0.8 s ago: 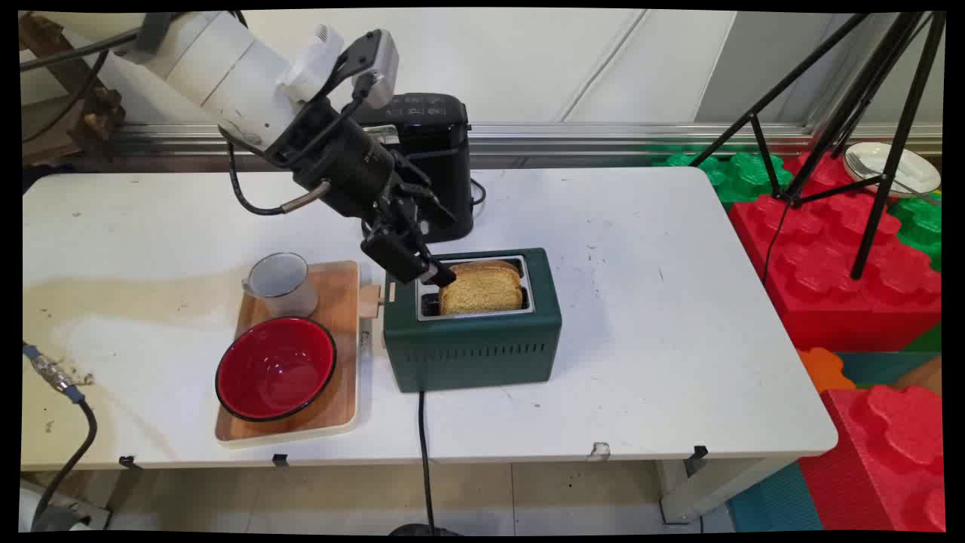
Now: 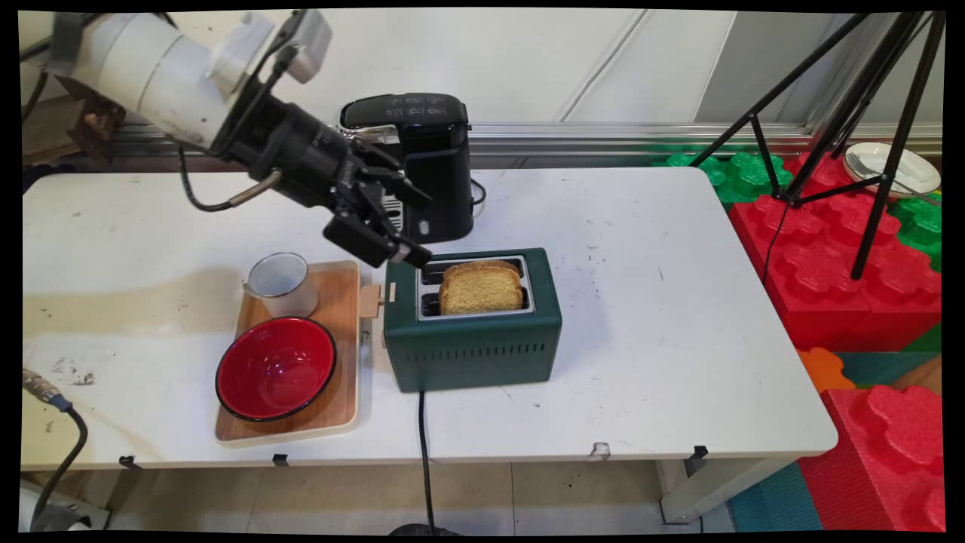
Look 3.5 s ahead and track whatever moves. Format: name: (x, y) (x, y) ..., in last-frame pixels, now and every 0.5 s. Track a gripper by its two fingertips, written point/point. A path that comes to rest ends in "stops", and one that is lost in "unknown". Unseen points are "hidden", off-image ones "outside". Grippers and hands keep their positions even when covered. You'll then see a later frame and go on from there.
black robot gripper: (425, 259)/(430, 201) (400, 271)/(404, 212) (374, 282)/(379, 223) (364, 286)/(369, 245) (357, 289)/(361, 269) (356, 291)/(361, 282) (369, 295)/(374, 286) (377, 305)/(382, 298)

